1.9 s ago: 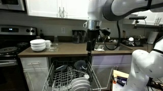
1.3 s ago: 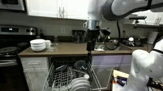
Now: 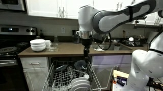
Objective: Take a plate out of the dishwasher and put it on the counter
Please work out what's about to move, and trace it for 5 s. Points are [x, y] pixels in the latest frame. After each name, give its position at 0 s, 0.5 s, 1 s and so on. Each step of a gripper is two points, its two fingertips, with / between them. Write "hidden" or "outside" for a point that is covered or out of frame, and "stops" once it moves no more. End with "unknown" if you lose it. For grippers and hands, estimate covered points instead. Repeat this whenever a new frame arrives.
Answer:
small white plate: [80, 83] [80, 83] [80, 83] [80, 83] [80, 83] [80, 83] [80, 83] [80, 82] [80, 82] [80, 83] [81, 80]
gripper: [88, 53]/[87, 59] [82, 59]/[81, 66] [84, 65]/[83, 72] [83, 66]/[82, 73] [80, 70]/[80, 77] [80, 72]/[80, 78] [81, 74]/[80, 79] [80, 76]/[80, 78] [79, 77]/[79, 79] [79, 79]/[79, 79] [80, 77]/[80, 78]

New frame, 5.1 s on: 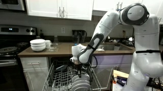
small white plate: [81, 80] [82, 72] [80, 65] [79, 60] [79, 58] [79, 54] [80, 52] [80, 51] [80, 52] [80, 51] [79, 50]
gripper: [80, 77]/[80, 77] [81, 69]/[81, 70] [80, 62]/[80, 62] [79, 59]/[79, 59] [79, 57]/[79, 57] [79, 53]/[79, 53] [79, 51]/[79, 51] [80, 51]/[80, 51] [80, 52]/[80, 52] [80, 51]/[80, 51] [79, 50]/[79, 50]

